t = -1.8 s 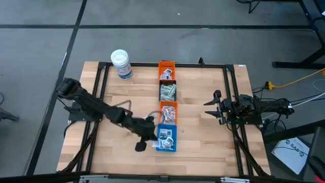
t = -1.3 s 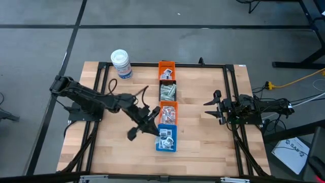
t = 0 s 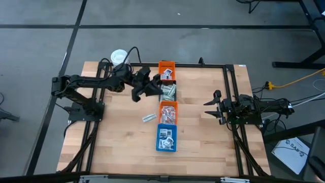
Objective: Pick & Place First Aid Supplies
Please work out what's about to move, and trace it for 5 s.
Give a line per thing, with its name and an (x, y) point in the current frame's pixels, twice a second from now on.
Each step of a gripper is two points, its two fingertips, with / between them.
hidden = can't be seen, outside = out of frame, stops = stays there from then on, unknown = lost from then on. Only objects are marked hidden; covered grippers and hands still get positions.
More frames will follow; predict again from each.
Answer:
small white packet: (165, 95) (168, 85) (164, 82) (162, 79) hidden hidden hidden hidden (164, 72) stops
robot's left gripper: (163, 94)/(163, 94) (168, 85)/(168, 85) (161, 79)/(161, 79) (163, 74)/(163, 74) (166, 69)/(166, 69) (163, 64)/(165, 67) (166, 69)/(167, 73) (165, 85)/(166, 89) (160, 99)/(160, 103) (152, 109)/(152, 113) (145, 118)/(145, 122)

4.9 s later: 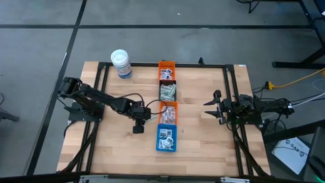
long wrapped bandage: (149, 118) (149, 118) (150, 117) (151, 117) (149, 122) (143, 142) (137, 156) stops
robot's left gripper: (146, 118)/(146, 122) (144, 122)/(143, 125) (146, 120)/(145, 124) (149, 118)/(148, 121) (148, 121)/(148, 121) (151, 125)/(151, 125) (148, 128)/(148, 129) (144, 129)/(141, 135) (136, 148)/(131, 153) (137, 155)/(133, 161) (139, 152)/(135, 158)

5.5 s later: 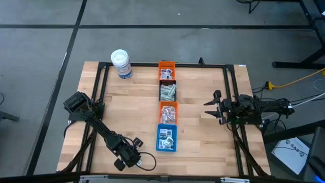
long wrapped bandage: (137, 158) (141, 155) (148, 150) (156, 136) (163, 102) (166, 93) (167, 90) stops
robot's left gripper: (137, 155)/(136, 156) (139, 155)/(139, 155) (147, 152)/(147, 152) (156, 137)/(156, 137) (163, 105)/(163, 105) (168, 89)/(168, 89) (169, 89)/(169, 90) (168, 88)/(170, 91) (162, 89)/(163, 93) (142, 92)/(143, 96) (135, 93)/(136, 96)

